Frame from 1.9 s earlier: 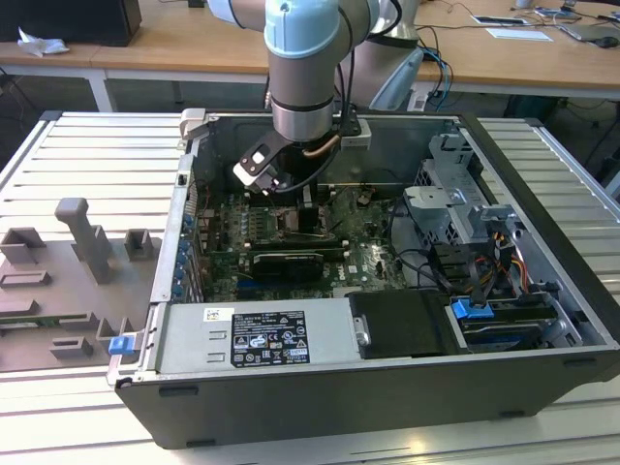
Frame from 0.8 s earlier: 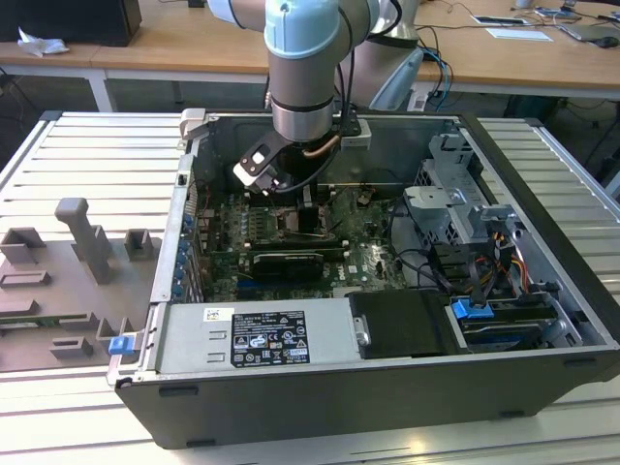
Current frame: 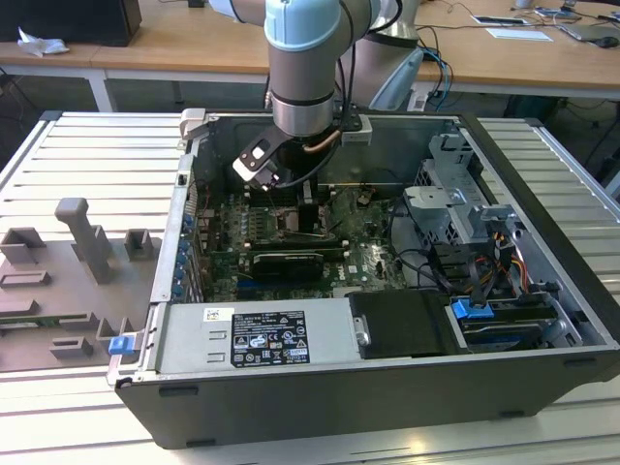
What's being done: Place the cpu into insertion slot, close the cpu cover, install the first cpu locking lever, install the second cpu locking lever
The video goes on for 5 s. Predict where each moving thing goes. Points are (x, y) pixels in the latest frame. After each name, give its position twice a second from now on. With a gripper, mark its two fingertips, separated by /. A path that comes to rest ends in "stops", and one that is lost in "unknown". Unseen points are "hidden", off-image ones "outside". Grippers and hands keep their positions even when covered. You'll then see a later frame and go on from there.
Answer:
gripper: (307, 234)/(304, 211) (306, 226)/(305, 218) (305, 221)/(305, 221) stops

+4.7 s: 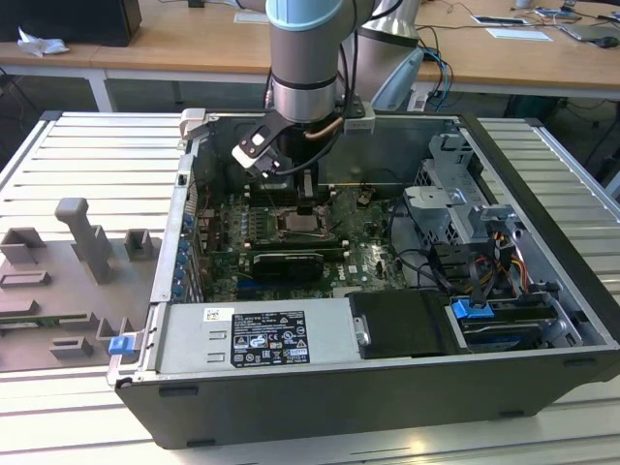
gripper: (306, 216)/(306, 216) (306, 216)/(306, 216) (306, 216)/(306, 215) (306, 215)/(306, 215) (306, 214)/(306, 214) (306, 213)/(306, 213) (307, 208)/(307, 208) (307, 206)/(307, 206) (310, 206)/(310, 206) (315, 206)/(315, 206) (319, 206)/(319, 205)

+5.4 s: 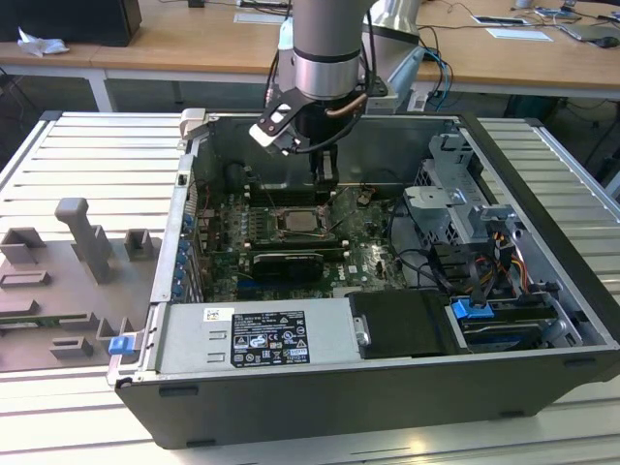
gripper: (321, 204)/(321, 204) (330, 204)/(330, 203) (337, 204)/(337, 203) (343, 203)/(343, 203) (350, 203)/(350, 203) (353, 202)/(353, 202) (357, 200)/(357, 200) (365, 200)/(365, 200) (369, 200)/(368, 200) (371, 201)/(371, 201) (369, 205)/(369, 205)

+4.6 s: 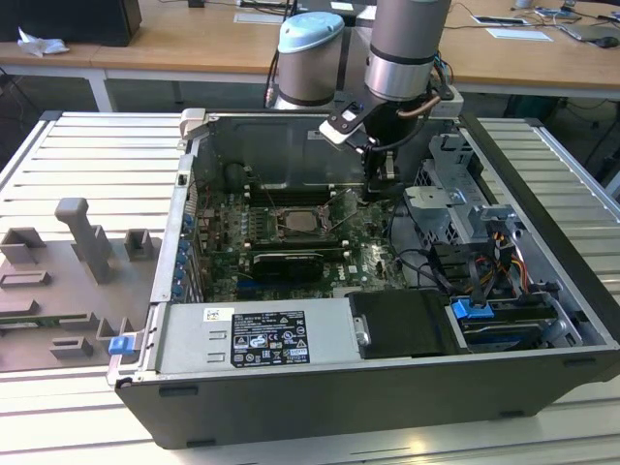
metal CPU socket cover: (338, 209) (338, 209) (335, 207) (334, 207) (332, 206) (330, 205) (329, 205) (327, 205) (326, 205) (324, 205) (321, 205)
gripper: (370, 202)/(370, 202) (368, 206)/(368, 205) (360, 206)/(360, 205) (356, 206)/(356, 206) (355, 206)/(355, 206) (352, 206)/(352, 206) (349, 206)/(349, 206) (346, 206)/(346, 206) (342, 206)/(342, 206) (338, 206)/(338, 206) (334, 207)/(334, 206)

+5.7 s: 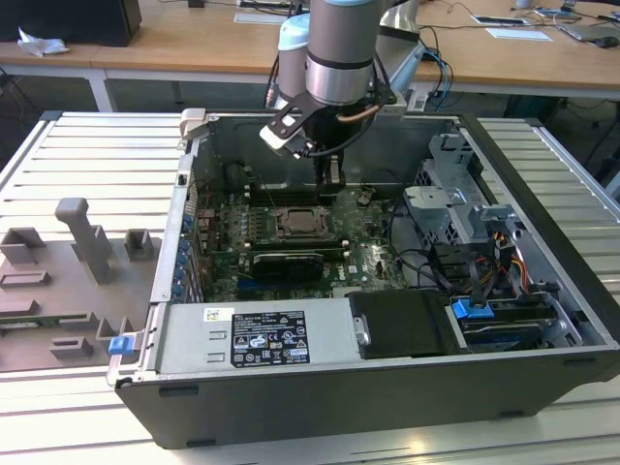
gripper: (325, 207)/(325, 207) (319, 209)/(319, 209) (314, 211)/(314, 210) (313, 211)/(312, 210) (312, 211)/(311, 210) (309, 211)/(309, 211) (308, 210)/(308, 210) (308, 200)/(308, 200) stops

